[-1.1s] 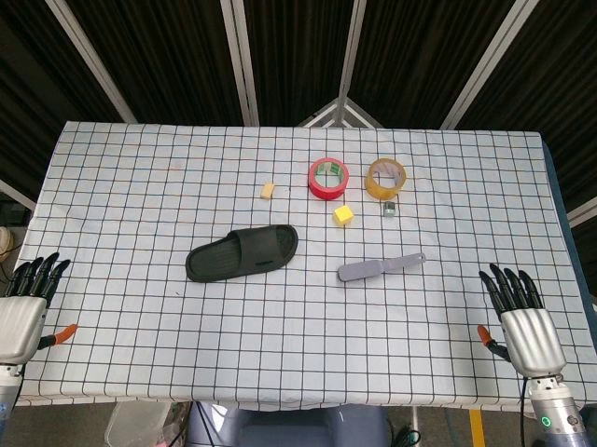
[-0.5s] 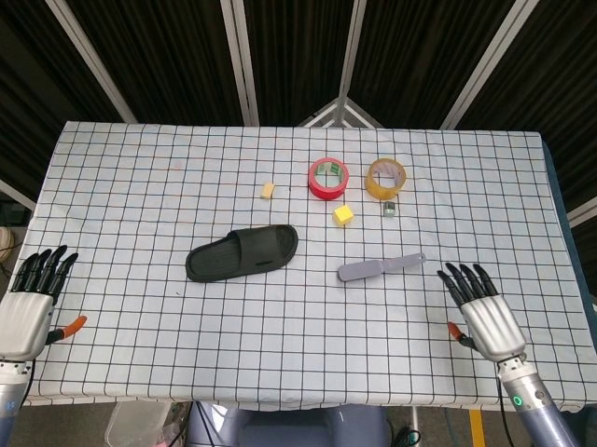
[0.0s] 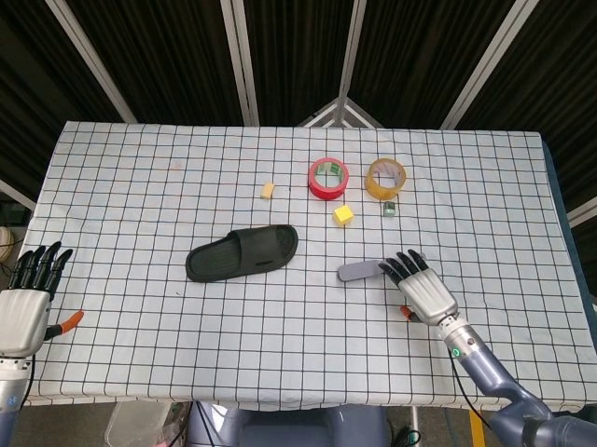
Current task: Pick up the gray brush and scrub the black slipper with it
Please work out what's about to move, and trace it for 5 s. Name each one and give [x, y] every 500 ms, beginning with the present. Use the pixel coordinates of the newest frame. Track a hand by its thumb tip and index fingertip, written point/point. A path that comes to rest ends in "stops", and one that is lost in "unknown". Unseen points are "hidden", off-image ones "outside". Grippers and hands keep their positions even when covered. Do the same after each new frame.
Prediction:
gray brush: [381, 267] [381, 267] [381, 267] [380, 266] [379, 265] [378, 265] [377, 270] [365, 266] [336, 262] [300, 263] [291, 253]
left robot hand: [83, 312]/[73, 250] [81, 311]/[71, 248] [79, 310]/[70, 247] [78, 310]/[68, 248] [76, 311]/[65, 247] [76, 311]/[64, 247] [76, 311]/[65, 248] [79, 313]/[70, 249] [86, 312]/[79, 250] [111, 302]/[108, 246] [179, 296]/[182, 244]
right robot hand: [401, 307]/[379, 264] [388, 291]/[368, 257] [372, 289]/[351, 259] [367, 287]/[348, 260] [363, 288]/[345, 263] [363, 287]/[346, 262] [359, 288]/[342, 264] [347, 286]/[330, 264] [318, 284]/[300, 263] [280, 283]/[263, 264] [271, 275]/[255, 254]

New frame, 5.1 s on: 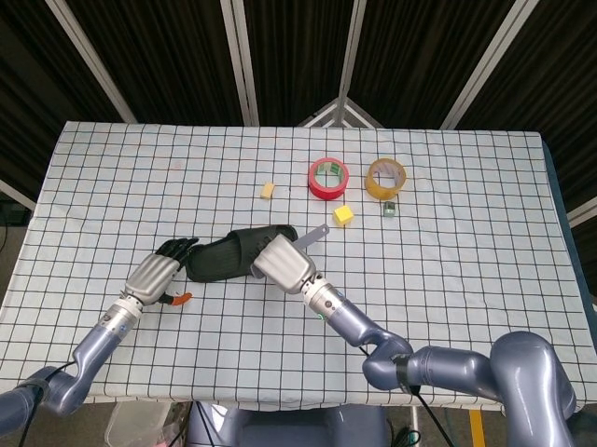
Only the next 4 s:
gray brush: [289, 251] [273, 253] [268, 251] [279, 243] [276, 248] [272, 250] [286, 239] [324, 229] [408, 255]
left robot hand: [192, 295]/[197, 244] [204, 298]/[214, 251] [205, 299]/[215, 252] [204, 298]/[215, 252] [203, 299]/[215, 252] [203, 299]/[214, 252] [202, 299]/[213, 252] [207, 306]/[219, 246] [147, 315]/[150, 252]
right robot hand: [269, 273]/[254, 251] [254, 276]/[240, 251] [249, 271]/[235, 247] [259, 262]/[243, 240] [257, 267]/[241, 244] [252, 270]/[237, 247] [265, 258]/[249, 237] [302, 247]/[287, 225] [379, 266]/[370, 243]

